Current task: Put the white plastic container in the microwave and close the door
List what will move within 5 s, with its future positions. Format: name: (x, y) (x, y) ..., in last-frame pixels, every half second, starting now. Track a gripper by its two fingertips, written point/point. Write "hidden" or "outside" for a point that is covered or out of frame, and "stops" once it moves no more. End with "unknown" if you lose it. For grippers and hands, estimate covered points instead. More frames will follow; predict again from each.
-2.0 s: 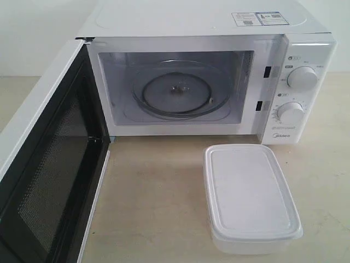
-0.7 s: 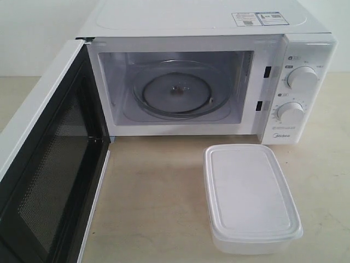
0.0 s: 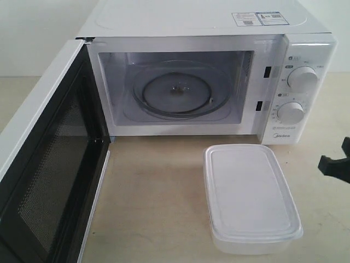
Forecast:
white plastic container: (250, 197) (241, 199) (222, 201) (212, 202) stops
robot's right gripper: (348, 143)/(348, 143) (283, 192)/(283, 192) (257, 214)/(257, 214) (272, 210)/(272, 210) (262, 199)/(262, 199) (248, 225)/(248, 225) (263, 216)/(263, 216) (254, 194)/(276, 217) (253, 180)/(270, 199) (247, 193)/(265, 212) (243, 195)/(260, 214)

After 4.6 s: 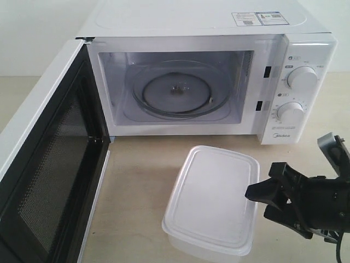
white plastic container: (212, 202) (212, 202) (212, 202) (211, 202) (206, 193) (185, 161) (170, 123) (178, 96) (188, 88) (183, 86) (175, 85)
robot's right gripper: (246, 193)/(264, 212) (242, 194)/(259, 213) (236, 187)/(253, 205) (242, 196)/(252, 205) (245, 202)/(248, 204) (219, 162)/(220, 164) (201, 110)/(202, 112) (195, 98)/(196, 100) (205, 101)/(205, 102) (187, 85)/(187, 86) (186, 84)/(189, 92)

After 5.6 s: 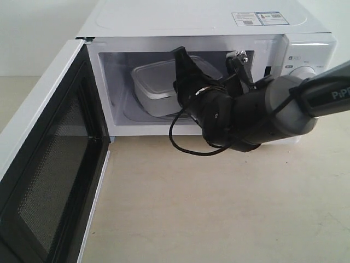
robot's right gripper: (180, 81)/(183, 87) (156, 114)/(156, 114) (149, 124)/(149, 124) (150, 104)/(150, 104) (157, 101)/(157, 101) (131, 132)/(131, 132) (172, 163)/(172, 163) (173, 164)/(173, 164) (174, 165)/(174, 165) (215, 114)/(215, 114) (320, 104)/(320, 104)

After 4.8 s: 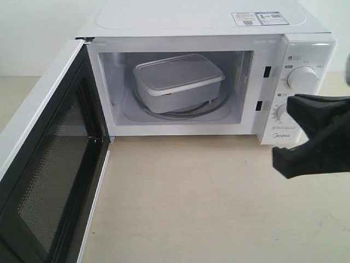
microwave door: (52, 164) (52, 164) (91, 167) (124, 140) (158, 113) (178, 97) (178, 94) stops
robot's left gripper: outside (7, 94)/(9, 93) (58, 140)/(60, 140) (68, 154)/(70, 154) outside outside stops
robot's right gripper: (294, 100)/(294, 100) (336, 110)/(336, 110) (336, 110)/(336, 110) (294, 73)/(294, 73) (246, 86)/(246, 86) (242, 78)/(242, 78) (240, 64)/(240, 64) (241, 65)/(241, 65) (245, 56)/(245, 56) (246, 75)/(246, 75) (286, 81)/(286, 81)

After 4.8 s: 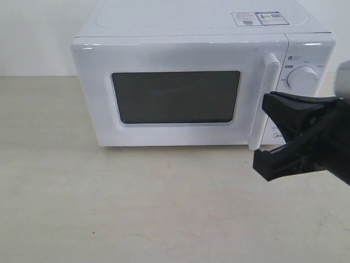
robot's right gripper: (269, 96)/(269, 96) (294, 73)/(294, 73) outside outside outside outside outside outside stops

